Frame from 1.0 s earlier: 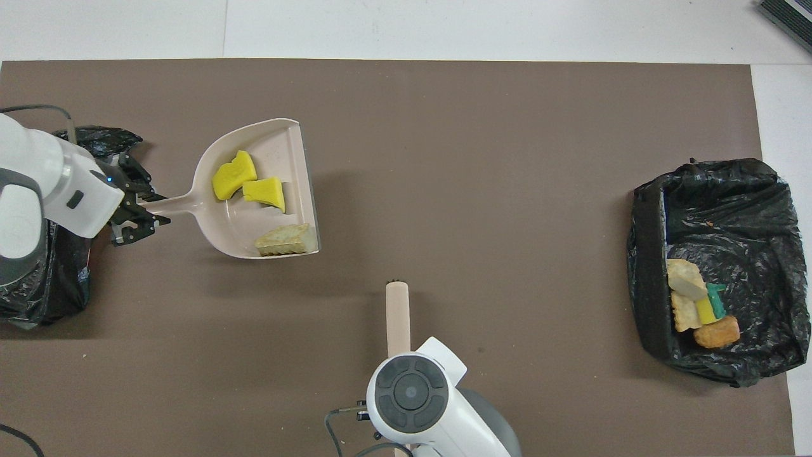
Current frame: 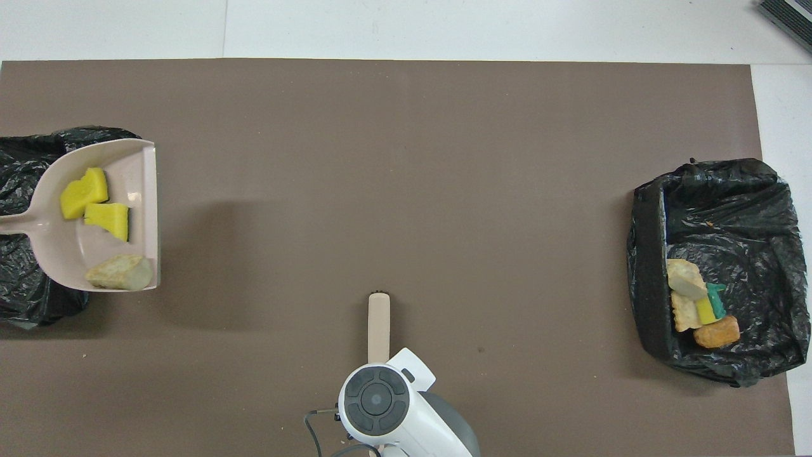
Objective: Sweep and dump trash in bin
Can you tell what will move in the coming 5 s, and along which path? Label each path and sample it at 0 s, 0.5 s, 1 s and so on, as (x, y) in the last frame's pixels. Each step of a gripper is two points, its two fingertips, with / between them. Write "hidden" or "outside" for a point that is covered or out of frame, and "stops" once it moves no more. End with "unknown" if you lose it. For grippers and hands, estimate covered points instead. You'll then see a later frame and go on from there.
beige dustpan: (84, 217) (0, 223) (0, 223) hidden hidden hidden hidden hidden hidden (86, 229) (148, 225)
notched yellow sponge piece: (84, 192) (0, 192) hidden hidden hidden hidden hidden hidden hidden hidden hidden
blocky yellow sponge piece: (108, 220) (10, 228) hidden hidden hidden hidden hidden hidden (4, 213) hidden hidden
pale bread piece: (121, 272) (24, 277) hidden (24, 268) (27, 275) (27, 275) (27, 275) (27, 275) (27, 275) hidden hidden
robot's left gripper: outside outside outside outside outside outside outside outside outside outside (122, 293)/(100, 287)
robot's right gripper: (393, 412)/(365, 414) (427, 347)/(378, 347) (489, 268)/(439, 259) (509, 243)/(457, 235) (598, 209)/(541, 203) (708, 212)/(640, 207) (799, 226)/(718, 220) (811, 232)/(731, 225) outside/(737, 239) stops

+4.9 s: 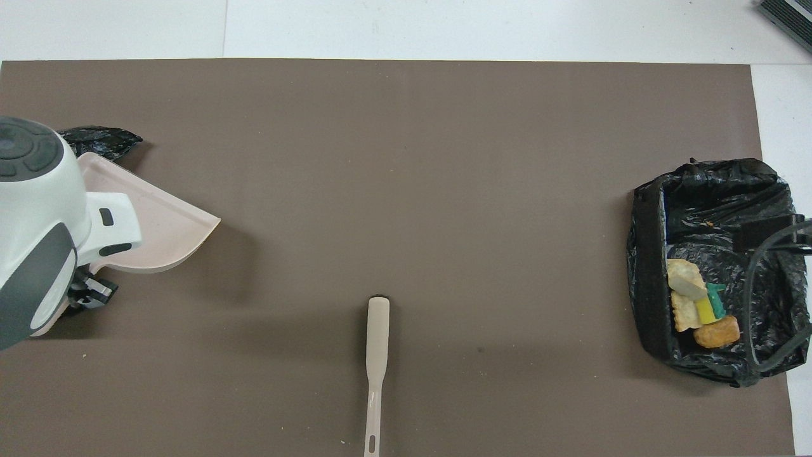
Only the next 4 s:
beige dustpan: (133, 228) (196, 212) (278, 189) (357, 176) (382, 175) (392, 181) stops
robot's left gripper: (96, 298)/(74, 291) (214, 273)/(194, 268) (291, 261)/(271, 257) (366, 244)/(349, 242) (391, 240)/(375, 239) (390, 207)/(344, 209) (299, 153)/(247, 165) (191, 159)/(132, 159) (144, 184)/(78, 182)

